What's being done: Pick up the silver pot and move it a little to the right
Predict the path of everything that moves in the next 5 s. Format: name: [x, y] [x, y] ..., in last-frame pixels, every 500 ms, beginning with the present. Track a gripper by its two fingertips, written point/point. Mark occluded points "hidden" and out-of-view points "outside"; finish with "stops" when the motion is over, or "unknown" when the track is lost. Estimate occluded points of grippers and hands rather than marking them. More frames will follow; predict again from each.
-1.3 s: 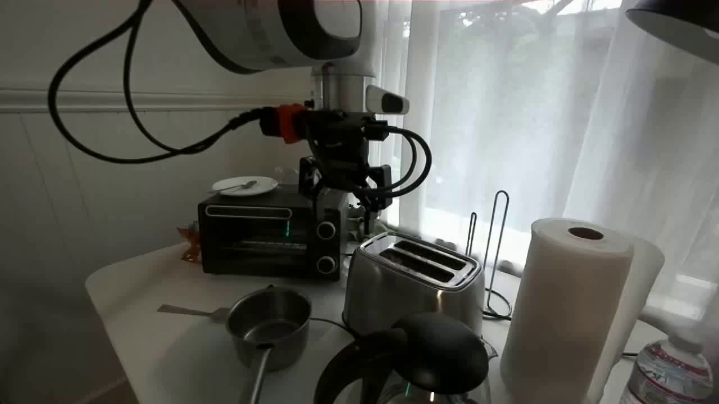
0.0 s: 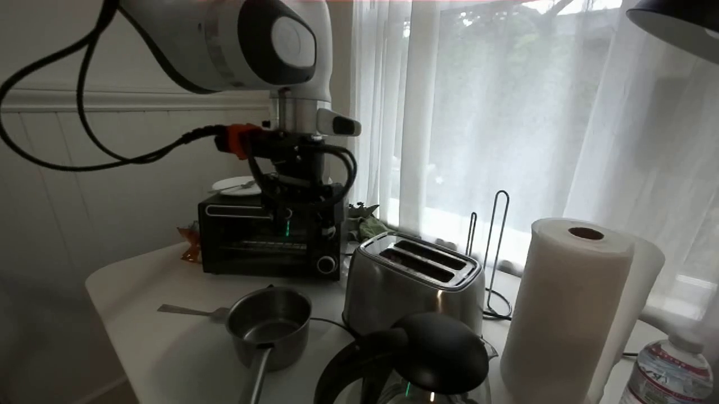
silver pot: [268, 331] [268, 331] [268, 331] [268, 331] [268, 331] [268, 331] [268, 331] [268, 330] [269, 332] [275, 341] [280, 348]
gripper: [323, 247]/[283, 236] [268, 266]/[240, 251] [255, 270]/[229, 254] [248, 274]/[223, 258] [243, 288]/[220, 271] [249, 305]/[227, 287] [260, 316]/[241, 302] [254, 311]/[247, 306] [251, 309]/[249, 308] [260, 316]/[258, 315] [256, 336]/[254, 335]

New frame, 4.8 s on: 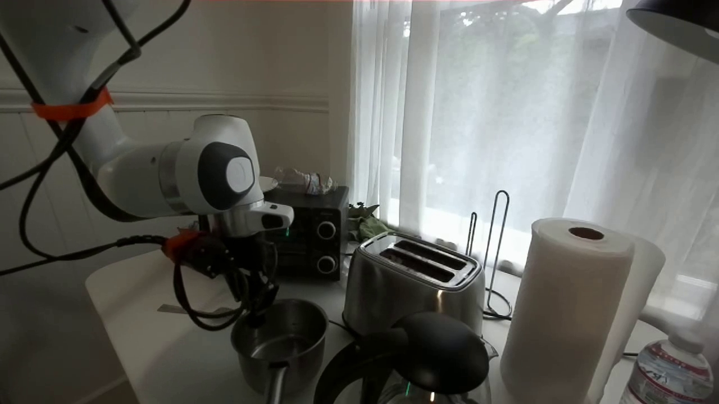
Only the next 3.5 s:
silver pot: [279, 347] [283, 350] [288, 354] [294, 358] [302, 366] stops
gripper: [258, 325]/[256, 324] [263, 334]/[261, 333] [264, 327]/[261, 326] [265, 337]/[262, 335] [273, 346]/[263, 341] [268, 329]/[242, 313] [246, 259]/[216, 248] [228, 215]/[196, 210]

